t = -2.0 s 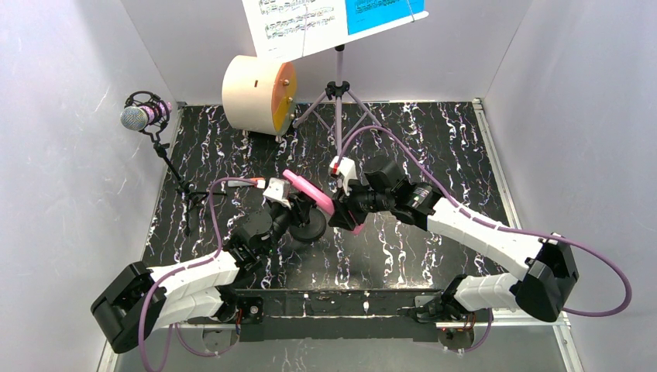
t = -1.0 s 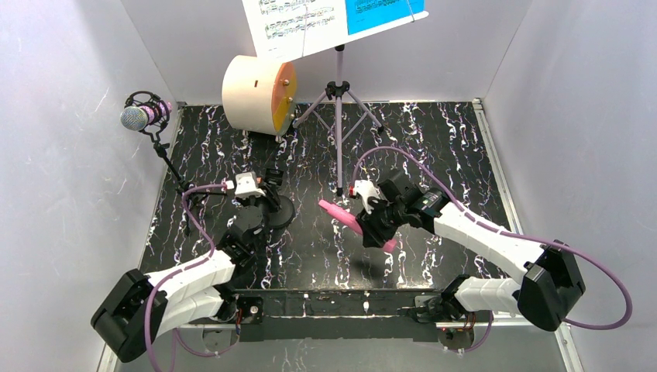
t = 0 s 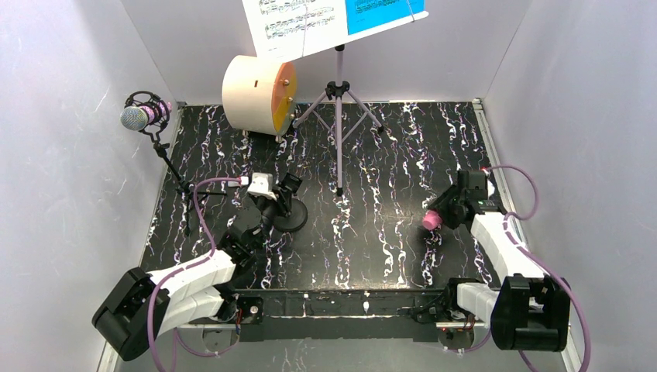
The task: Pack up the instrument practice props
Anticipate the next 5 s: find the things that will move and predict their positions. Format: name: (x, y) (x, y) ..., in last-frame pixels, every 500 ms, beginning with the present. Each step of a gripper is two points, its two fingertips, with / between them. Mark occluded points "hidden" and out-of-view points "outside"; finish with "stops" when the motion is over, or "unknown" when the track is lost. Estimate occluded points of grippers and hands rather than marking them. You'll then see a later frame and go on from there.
pink toy microphone: (456, 207) (472, 222) (473, 223) (472, 219) (473, 222) (474, 226) (476, 231) stops
robot's left gripper: (287, 185)/(293, 186) (284, 187)/(301, 190) (284, 191)/(303, 194) (283, 190)/(303, 193) (283, 190)/(303, 193) (281, 190)/(304, 194) (273, 185)/(297, 184) (270, 177)/(295, 175) (238, 165)/(269, 170) (229, 176)/(260, 181) (230, 176)/(261, 181)
robot's right gripper: (429, 207)/(439, 218) (454, 225)/(458, 239) (457, 220)/(461, 236) (456, 214)/(462, 234) (454, 212)/(466, 238) (454, 205)/(473, 230) (419, 186)/(443, 197) (342, 212)/(361, 197) (306, 219)/(321, 199) (280, 204)/(293, 184) (282, 200)/(283, 197)

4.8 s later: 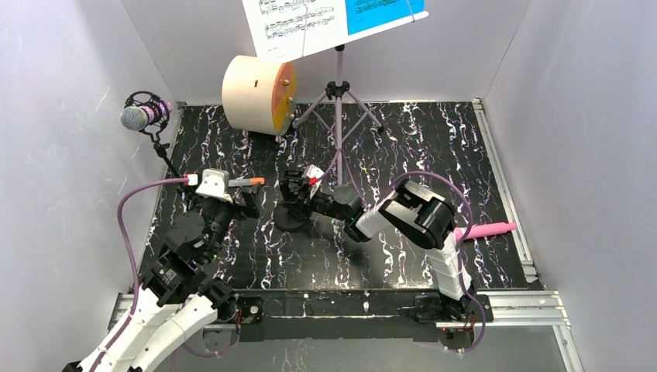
black round-base microphone stand: (292, 206) (311, 213) (378, 182) (457, 173) (482, 182) (485, 186) stops
robot's left gripper: (230, 176)/(261, 181) (230, 176)/(261, 181) (230, 176)/(261, 181) (230, 176)/(261, 181) (230, 176)/(261, 182) (230, 176)/(261, 182) (230, 176)/(261, 182) (226, 175)/(257, 177) (185, 179)/(213, 167) (160, 177)/(182, 159) (164, 169)/(175, 159)
robot's right gripper: (280, 203)/(284, 195) (296, 208)/(298, 204) (364, 167)/(368, 164) (460, 159)/(466, 160) (490, 175)/(495, 177) (485, 165)/(505, 177) (482, 156)/(509, 173) (475, 145)/(503, 159) (454, 159)/(483, 165) (445, 167)/(474, 169) (434, 172)/(464, 169)

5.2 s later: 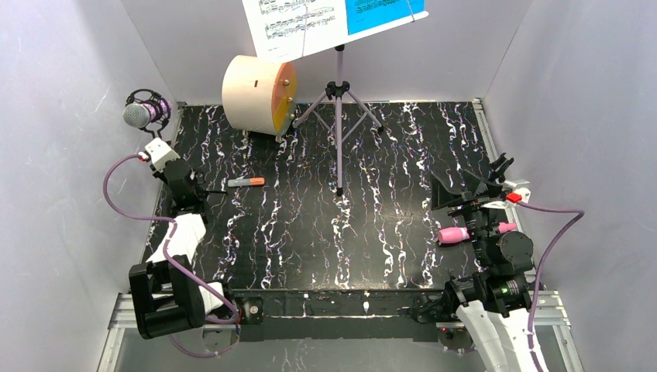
purple glitter microphone: (146, 112) (159, 107) (174, 105) (222, 118) (270, 132) (304, 141) (316, 145) (316, 146) (316, 146) (318, 146) (323, 145)
black tripod microphone stand with shock mount: (170, 163) (184, 161) (205, 163) (243, 172) (281, 181) (307, 186) (317, 188) stops
robot's left gripper: (171, 163)/(175, 159) (184, 158)/(185, 157) (212, 156)/(213, 156) (275, 176)/(277, 176) (303, 185)/(305, 185) (307, 185)/(309, 184) (310, 187)/(328, 185) (306, 187)/(332, 191) (300, 187)/(324, 194) (300, 186)/(323, 192) (305, 188)/(327, 197)
robot's right gripper: (431, 173)/(461, 170) (425, 175)/(454, 170) (413, 179)/(441, 172) (386, 187)/(403, 180) (347, 209)/(361, 197) (330, 215)/(344, 207) (332, 218)/(345, 211) (322, 228)/(332, 222) (312, 221)/(320, 218) (314, 215)/(317, 214) (325, 212)/(329, 210)

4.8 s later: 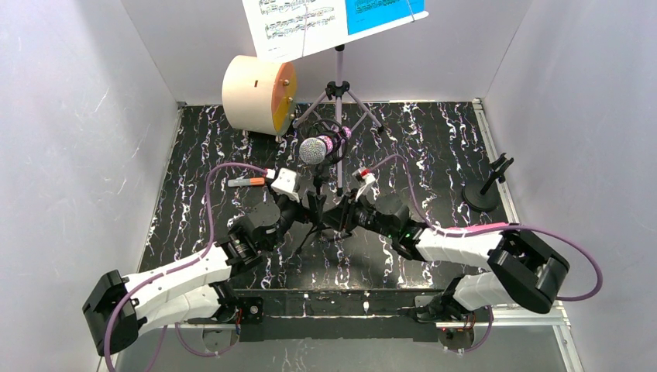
purple glitter microphone: (322, 146) (324, 142) (325, 138) (326, 134) (329, 137) (323, 136) (320, 134) (331, 134) stops
black tripod microphone stand with shock mount: (320, 187) (323, 185) (326, 184) (329, 182) stops
robot's left gripper: (303, 187)/(326, 194) (315, 186)/(335, 197) (329, 184)/(339, 191) (337, 187)/(338, 188) (337, 190)/(338, 191) (333, 190)/(334, 190) (332, 187)/(332, 188) (337, 188)/(337, 188) stops
robot's right gripper: (319, 215)/(322, 213) (333, 210)/(335, 207) (335, 211)/(336, 209) (335, 207)/(337, 204) (334, 212)/(335, 204) (338, 220)/(342, 211) (330, 212)/(339, 207) (330, 203)/(336, 203) stops

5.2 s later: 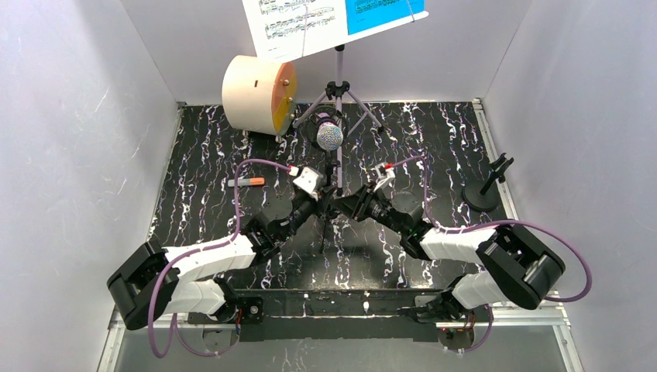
robot's right gripper: (332, 200)/(336, 200) (328, 200)/(332, 194) (328, 199)/(330, 192) (330, 202)/(334, 191) (342, 201)/(353, 192) (332, 201)/(337, 199) (330, 202)/(333, 202) (329, 193)/(331, 193) stops

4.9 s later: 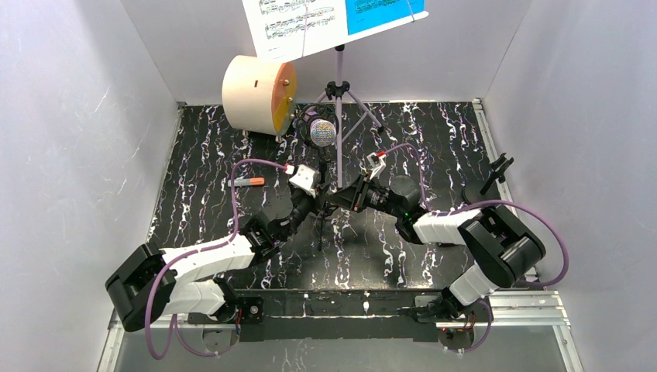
robot's right gripper: (328, 197)/(330, 197) (327, 198)/(330, 195) (327, 201)/(329, 193) (327, 198)/(328, 191) (329, 203)/(337, 188) (332, 199)/(355, 188) (333, 199)/(349, 201) (326, 198)/(333, 202) (325, 199)/(327, 200) stops

